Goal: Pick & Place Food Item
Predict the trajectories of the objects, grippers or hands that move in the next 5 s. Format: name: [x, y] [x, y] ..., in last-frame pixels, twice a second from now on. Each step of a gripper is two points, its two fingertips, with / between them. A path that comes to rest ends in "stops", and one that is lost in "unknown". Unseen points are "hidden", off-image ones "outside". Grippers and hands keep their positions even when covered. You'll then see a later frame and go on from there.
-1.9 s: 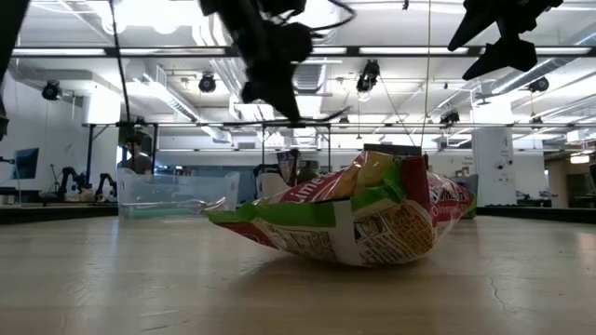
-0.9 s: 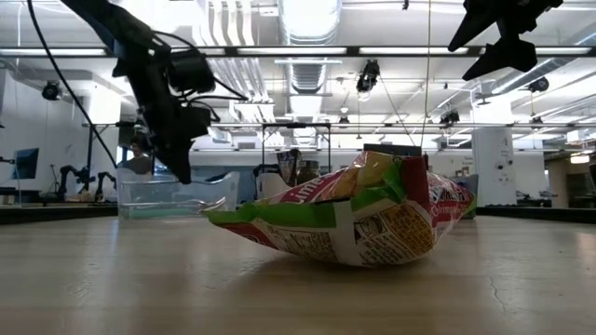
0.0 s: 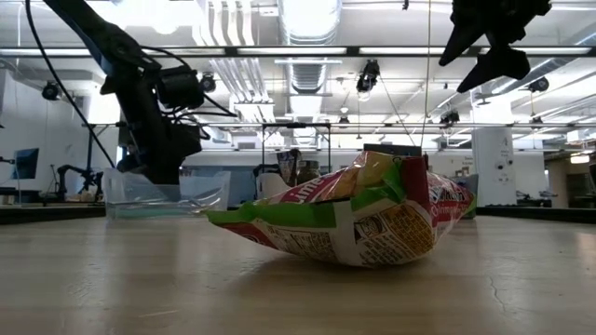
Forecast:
silver metal utensil: [170, 199] [170, 200] [168, 201] [168, 202] [166, 202] [161, 202] [160, 202] [159, 202] [156, 202] stops
clear plastic bin: [167, 195] [167, 195] [167, 195] [167, 195] [165, 195] [161, 195] [160, 195] [159, 195] [155, 194] stops
robot's left gripper: [176, 201]/[176, 201] [175, 202]/[175, 202] [174, 202]/[185, 199] [222, 147]/[231, 139] [255, 183]/[262, 181] [260, 197]/[260, 200] [261, 200]/[259, 204] [258, 217]/[257, 223] [254, 223]/[253, 225] [259, 219]/[259, 219] [254, 219]/[254, 219]
robot's right gripper: [441, 67]/[457, 91] [434, 52]/[448, 80] [434, 52]/[448, 80] [435, 52]/[449, 80] [436, 51]/[449, 80] [438, 48]/[450, 78] [439, 47]/[450, 78] [439, 46]/[450, 77] stops

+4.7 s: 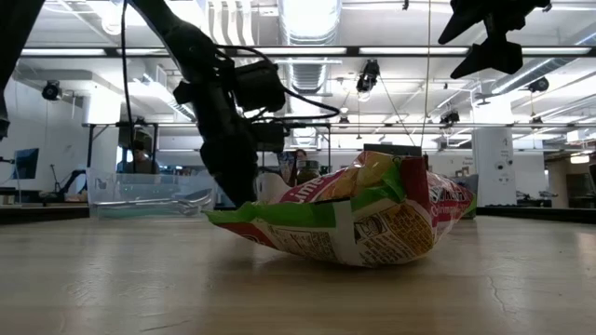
robot's left gripper: [253, 221]/[253, 221] [268, 196]/[268, 196] [304, 195]/[311, 195] [307, 212]/[314, 214] [308, 214]/[312, 216] [304, 214]/[308, 216] [302, 218]/[304, 221] [302, 221]/[303, 222] [296, 218]/[301, 221] [301, 197]/[308, 197] [276, 208]/[281, 209]
robot's right gripper: [439, 45]/[450, 77] [444, 39]/[453, 73] [447, 32]/[456, 69] [450, 27]/[458, 67] [450, 27]/[458, 67] [450, 27]/[458, 67] [451, 28]/[458, 67] [450, 28]/[458, 67] [457, 18]/[463, 61] [460, 15]/[466, 59] [460, 14]/[466, 59]

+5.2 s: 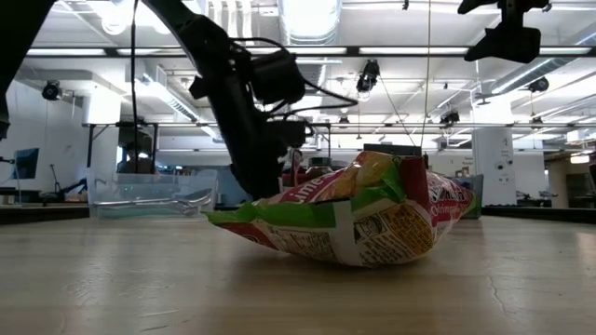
wooden-handled spoon: hidden hidden hidden [284, 225] [282, 224] [277, 223] [283, 227] [283, 227] [285, 227] [279, 206] [240, 145]
robot's left gripper: [277, 215]/[282, 217] [263, 234]/[266, 231] [255, 243]/[255, 241] [255, 242]/[256, 242] [252, 235]/[252, 235] [251, 213]/[251, 213] [272, 191]/[272, 191] [318, 200]/[318, 195] [314, 238]/[310, 242] [298, 225]/[298, 226] [265, 134]/[265, 134]

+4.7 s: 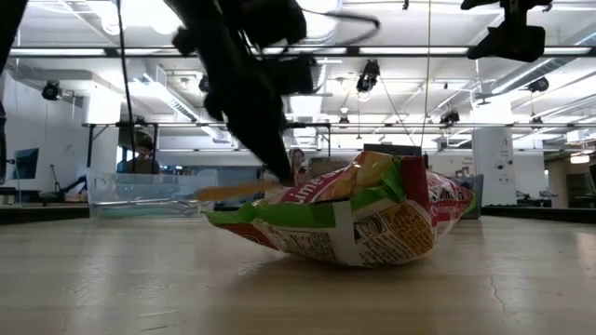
wooden-handled spoon: [272, 185] [219, 118] [159, 168] [149, 196] stops
robot's left gripper: [290, 188]/[290, 188] [236, 118]/[236, 118] [178, 165]/[178, 165] [168, 194]/[168, 194] [170, 195]/[170, 195] [168, 196]/[169, 195] [171, 187]/[185, 181] [196, 163]/[209, 153] [195, 163]/[207, 153] [192, 164]/[202, 155] [188, 166]/[198, 157]
robot's right gripper: [463, 11]/[469, 57] [464, 10]/[468, 57] [463, 10]/[468, 57] [467, 7]/[472, 55] [466, 7]/[473, 55] [466, 8]/[472, 55] [441, 33]/[463, 72] [394, 84]/[428, 108] [384, 153]/[423, 156] [365, 207]/[401, 203] [377, 239]/[395, 235]

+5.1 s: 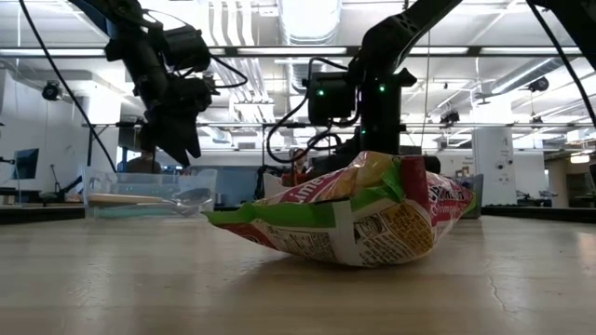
pink-handled spoon: hidden hidden hidden [408, 143] [353, 65] [322, 23] [313, 11] [311, 6] [309, 3] [307, 2] [281, 18]
white tray: [318, 195] [313, 196] [308, 196] stops
green-lidded jar: [319, 186] [314, 186] [309, 186] stops
robot's left gripper: [187, 166]/[197, 158] [184, 167]/[194, 159] [184, 166]/[194, 155] [216, 144]/[228, 123] [282, 62]/[286, 31] [291, 28]/outside [301, 35]/outside [319, 23]/outside [320, 5]/[320, 4] [319, 0]/[319, 0] [315, 3]/[315, 3]
robot's right gripper: [378, 239]/[392, 236] [390, 249]/[391, 248] [417, 215]/[417, 215] [400, 139]/[400, 139] [336, 54]/[336, 54] [315, 25]/[315, 26] [308, 11]/[308, 11] [305, 5]/[305, 5] outside outside outside/[304, 2]

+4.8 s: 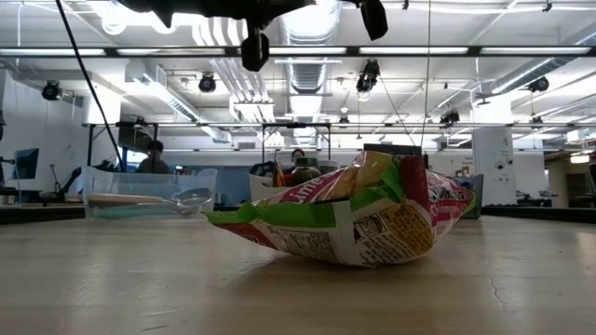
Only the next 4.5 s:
pink-handled spoon: [304, 1] [246, 44] [189, 87] [158, 139] [150, 177] [148, 189] [149, 191] [152, 195] stops
robot's left gripper: outside [290, 13]/[290, 13] [171, 97]/[171, 97] [154, 148]/[154, 148] [142, 191]/[142, 191] [132, 206]/[132, 206] [133, 207]/[133, 207] [136, 204]/[137, 204] [144, 195]/[150, 194] [145, 184]/[155, 180]
robot's right gripper: outside outside/[316, 14] [345, 7]/[361, 46] [375, 34]/[396, 75] [398, 19]/[419, 69] [436, 52]/[465, 101] [431, 62]/[463, 116] [440, 103]/[483, 155] [434, 151]/[483, 199] [413, 183]/[462, 234]

